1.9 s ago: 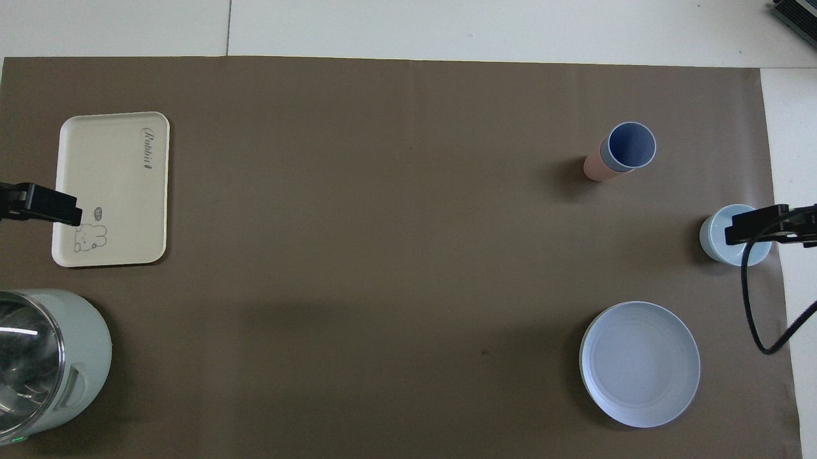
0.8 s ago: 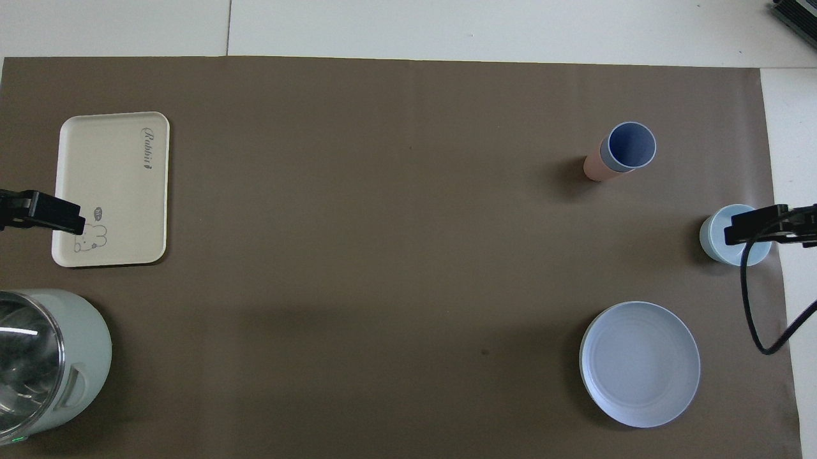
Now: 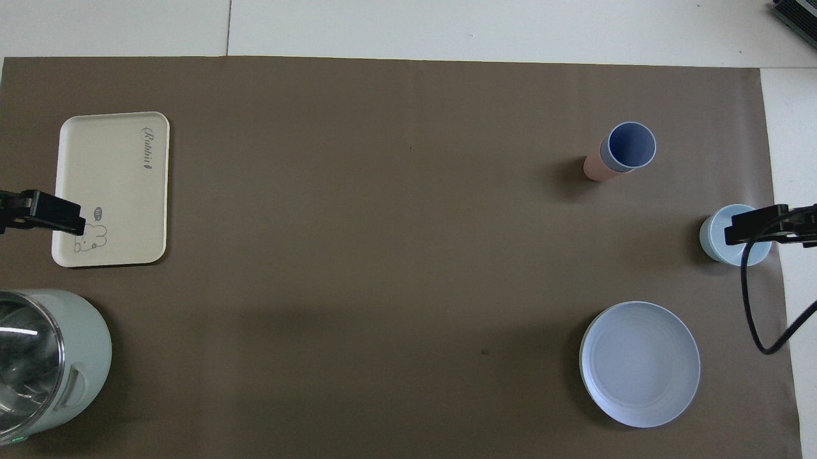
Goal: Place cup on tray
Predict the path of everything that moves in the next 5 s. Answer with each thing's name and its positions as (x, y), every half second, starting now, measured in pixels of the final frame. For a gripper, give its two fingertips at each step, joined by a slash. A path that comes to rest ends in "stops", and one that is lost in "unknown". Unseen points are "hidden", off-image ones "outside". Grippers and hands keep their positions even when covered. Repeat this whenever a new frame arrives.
robot's right gripper: (803, 239)/(730, 236) (803, 239)/(731, 236) (804, 235)/(731, 232) (808, 172)/(743, 191) (740, 136)/(704, 168) (707, 137)/(681, 172) (672, 148)/(652, 184) (648, 139)/(628, 172) (638, 139)/(618, 171) (630, 145)/(611, 178) (616, 141)/(598, 176)

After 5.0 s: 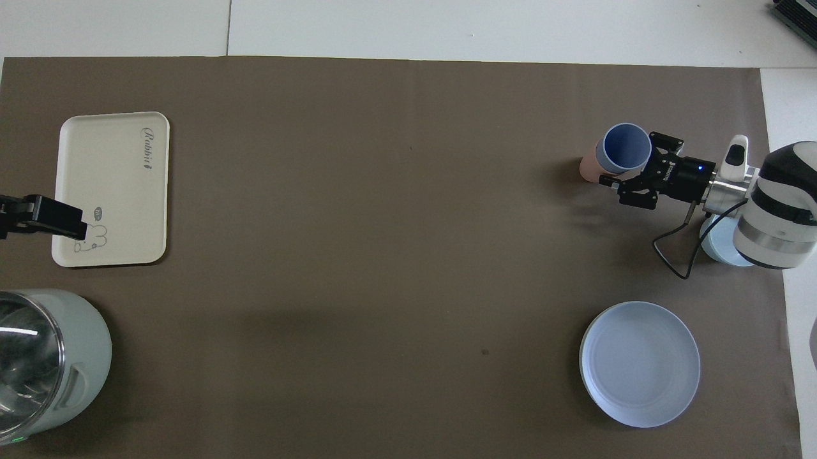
blue cup: (619, 150) (615, 150) (626, 137) (623, 131) (550, 175) (516, 200) (513, 201) (513, 200) (460, 168) (328, 126) (154, 126)
pink cup: (609, 157) (605, 157) (618, 151) (618, 150) (557, 192) (529, 214) (527, 215) (527, 214) (525, 213) (526, 210) (568, 168)
robot's left gripper: (78, 232)/(2, 231) (78, 233)/(3, 232) (75, 232)/outside (163, 230)/(104, 236) (361, 164)/(319, 201) (486, 183)/(442, 216) (503, 215)/(485, 226) (488, 210)/(484, 213) (450, 184)/(446, 187) (279, 128)/(275, 130) (93, 131)/(89, 132)
robot's right gripper: (616, 141)/(598, 175) (608, 138)/(591, 169) (620, 127)/(602, 160) (626, 126)/(600, 161) (555, 170)/(530, 213) (520, 187)/(496, 233) (522, 187)/(498, 233) (524, 185)/(500, 231) (520, 185)/(496, 232) (524, 183)/(499, 230) (583, 132)/(554, 175)

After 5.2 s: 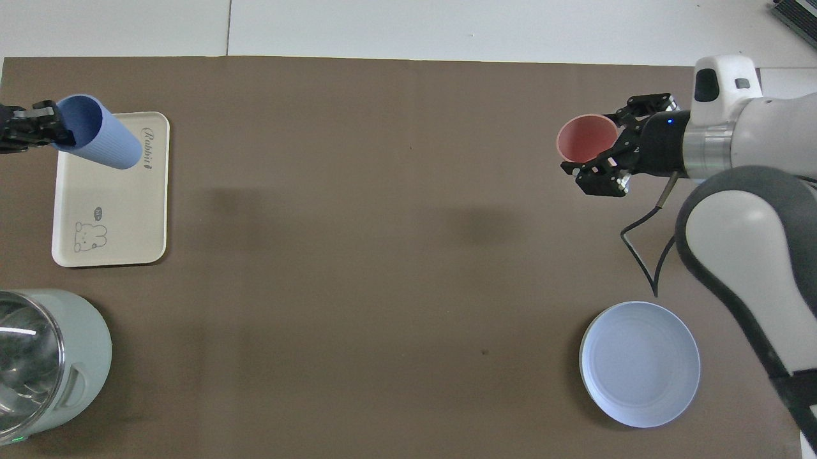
blue cup: (97, 131) (65, 177) (77, 181) stops
pink cup: (587, 149) (613, 111) (627, 123) (621, 133) (619, 147) stops
robot's left gripper: (47, 143)/(43, 144) (37, 182)/(34, 183) (52, 185)/(48, 186) (55, 187)/(52, 188) (61, 170)/(22, 183) (88, 152)/(35, 163) (98, 180)/(29, 182) (121, 214)/(49, 210) (123, 210)/(52, 208) (108, 202)/(37, 205) (113, 206)/(42, 209)
robot's right gripper: (602, 116)/(574, 157) (616, 88)/(589, 121) (629, 104)/(610, 134) (623, 118)/(605, 149) (621, 131)/(603, 162) (626, 129)/(605, 164) (648, 110)/(626, 147) (678, 117)/(655, 154) (717, 128)/(676, 156) (764, 175)/(703, 189) (786, 225)/(716, 227)

